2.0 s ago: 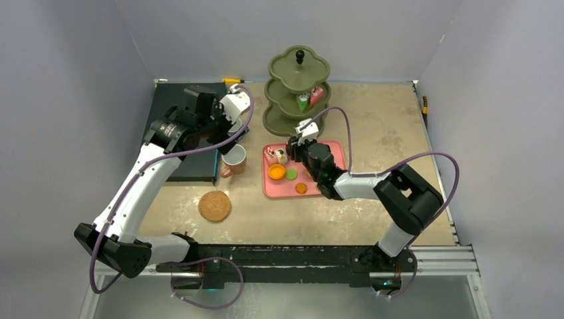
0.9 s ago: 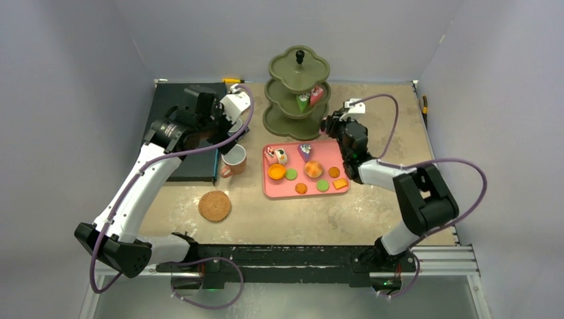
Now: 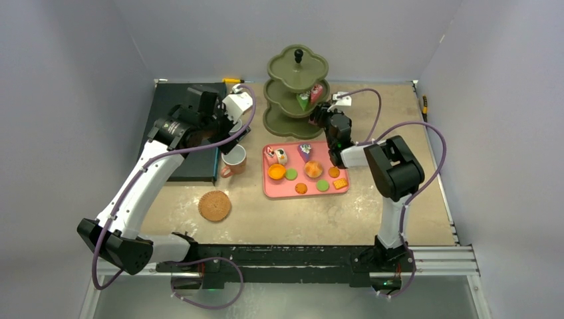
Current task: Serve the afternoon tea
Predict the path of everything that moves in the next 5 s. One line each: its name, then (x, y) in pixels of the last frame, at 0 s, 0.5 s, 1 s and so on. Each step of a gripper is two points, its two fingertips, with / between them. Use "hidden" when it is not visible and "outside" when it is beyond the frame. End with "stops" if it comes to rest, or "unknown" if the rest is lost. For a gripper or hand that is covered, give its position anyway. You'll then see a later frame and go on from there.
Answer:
cream roll cake: (281, 156) (281, 156) (281, 156) (281, 156) (281, 156) (281, 156) (285, 153) (299, 135) (302, 129) hidden hidden
robot's right gripper: (318, 106)/(325, 107) (319, 108)/(332, 108) (293, 131)/(307, 128) (285, 142)/(298, 138) (285, 141)/(298, 136) (283, 147)/(296, 142) (287, 147)/(293, 145) (303, 125)/(310, 124) (303, 121)/(309, 119) (303, 118)/(311, 116) (304, 116)/(317, 113)

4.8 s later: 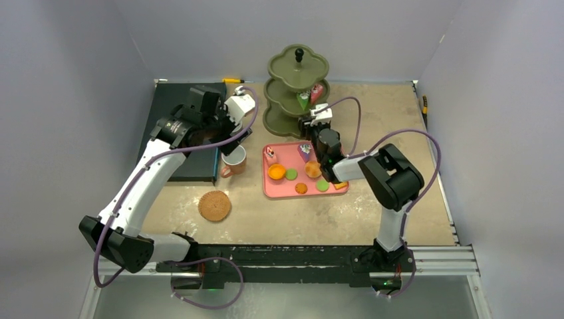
pink roll cake: (271, 156) (271, 156) (271, 156) (277, 138) (286, 122) stops
robot's left gripper: (218, 121)/(237, 143) (219, 122)/(237, 145) (219, 122)/(238, 145) (219, 122)/(238, 145) (219, 122)/(237, 144) (218, 122)/(236, 145) (218, 125)/(236, 148) (242, 103)/(259, 123) (275, 70)/(291, 88) (289, 55)/(301, 69) (295, 54)/(304, 65)
robot's right gripper: (302, 117)/(315, 115) (282, 136)/(295, 131) (268, 152)/(280, 145) (273, 136)/(279, 133) (285, 119)/(291, 117) (285, 116)/(291, 115) (282, 118)/(295, 116) (297, 119)/(311, 118) (309, 124)/(323, 122) (309, 130)/(323, 128) (310, 132)/(324, 130)

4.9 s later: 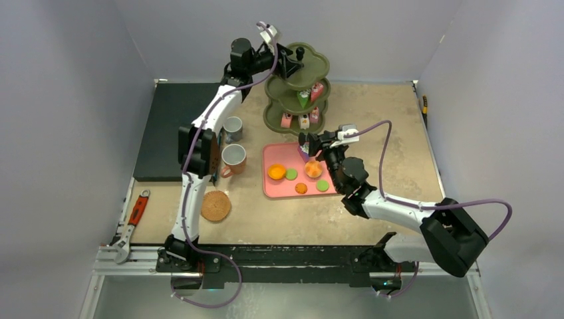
green three-tier stand: (297, 90) (299, 90) (301, 91) (301, 91) (300, 91) (300, 91) (299, 89) (297, 88) (288, 90) (279, 94) (277, 94)
small pink cake: (315, 115) (315, 116) (316, 117) (316, 117) (316, 117) (316, 117) (316, 115) (315, 112) (307, 112) (301, 113) (301, 114)
robot's left gripper: (295, 53)/(304, 65) (301, 58)/(305, 63) (302, 59)/(306, 62) (289, 45)/(309, 60) (296, 49)/(308, 66) (305, 52)/(313, 68) (306, 52)/(309, 57) (305, 50)/(308, 54) (285, 49)/(290, 51) (272, 49)/(288, 56) (260, 43)/(285, 60)
robot's right gripper: (310, 132)/(324, 130) (310, 133)/(324, 132) (312, 134)/(326, 132) (312, 136)/(327, 135) (313, 136)/(327, 135) (314, 136)/(328, 135) (314, 137)/(328, 136) (314, 137)/(328, 136) (314, 138)/(328, 137) (307, 138)/(320, 137) (303, 139)/(315, 137)

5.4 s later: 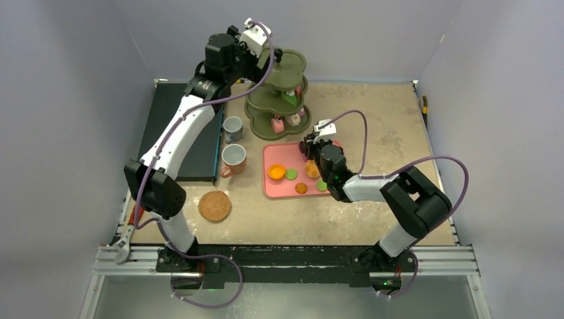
purple cake slice: (304, 150) (292, 126) (278, 109) (275, 105) (276, 100) hidden (274, 99) (274, 99) (274, 99) (278, 100) (283, 101)
robot's left gripper: (244, 47)/(269, 66) (223, 50)/(250, 67) (221, 54)/(247, 70) (220, 57)/(246, 73) (220, 61)/(245, 76) (222, 63)/(247, 78) (247, 55)/(268, 71) (260, 47)/(272, 61) (277, 50)/(285, 64) (287, 56)/(289, 62) (291, 56)/(295, 60)
robot's right gripper: (306, 136)/(312, 135) (297, 100)/(304, 98) (282, 96)/(289, 94) (277, 94)/(283, 92) (278, 87)/(285, 85) (271, 90)/(282, 85) (278, 94)/(292, 88) (296, 95)/(311, 89) (298, 103)/(313, 98) (302, 109)/(315, 104) (303, 112)/(315, 108)

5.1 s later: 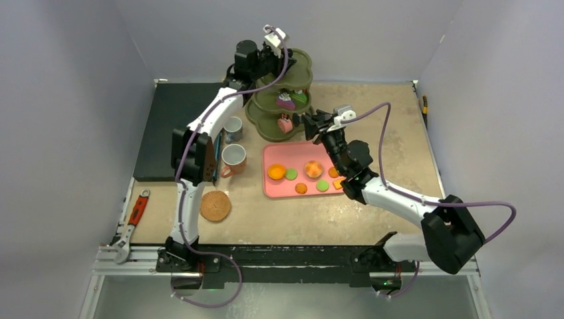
pink roll cake: (285, 124) (283, 121) (283, 121) (283, 121) (283, 121) (288, 118) (294, 116) stops
purple cake slice: (285, 101) (282, 99) (281, 99) (281, 99) (281, 99) (288, 97) (294, 94) stops
golden round bun: (313, 169) (313, 169) (313, 169) (313, 169) (313, 169) (313, 169) (313, 169) (313, 169) (313, 169) (312, 167) (308, 157)
robot's left gripper: (291, 56)/(295, 60) (271, 55)/(277, 57) (265, 46)/(290, 58) (261, 47)/(275, 63) (276, 60)/(281, 68) (280, 57)/(283, 61) (283, 55)/(287, 57) (269, 51)/(292, 59) (236, 44)/(262, 53) (224, 69)/(249, 82) (218, 71)/(243, 83)
robot's right gripper: (303, 114)/(316, 109) (305, 117)/(317, 113) (298, 129)/(310, 124) (298, 135)/(310, 130) (298, 135)/(310, 130) (297, 135)/(309, 130) (300, 134)/(313, 130) (310, 140)/(323, 138) (313, 146)/(329, 143) (308, 154)/(323, 150) (306, 148)/(316, 145)

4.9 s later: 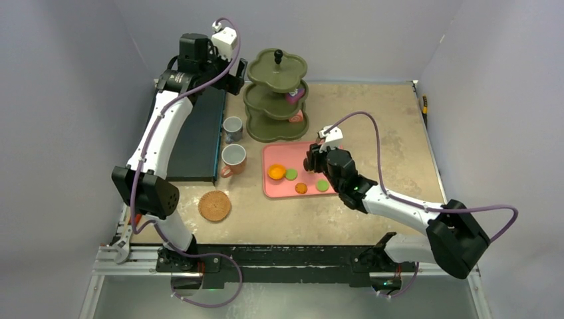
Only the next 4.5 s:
golden round bun: (311, 164) (296, 126) hidden hidden hidden (274, 105) stops
robot's right gripper: (308, 152)/(317, 149) (284, 107)/(294, 102) (273, 102)/(282, 96) (263, 103)/(275, 94) (262, 102)/(276, 92) (269, 110)/(284, 98) (273, 149)/(285, 138) (273, 164)/(285, 151) (271, 171)/(282, 159) (270, 161)/(279, 153)

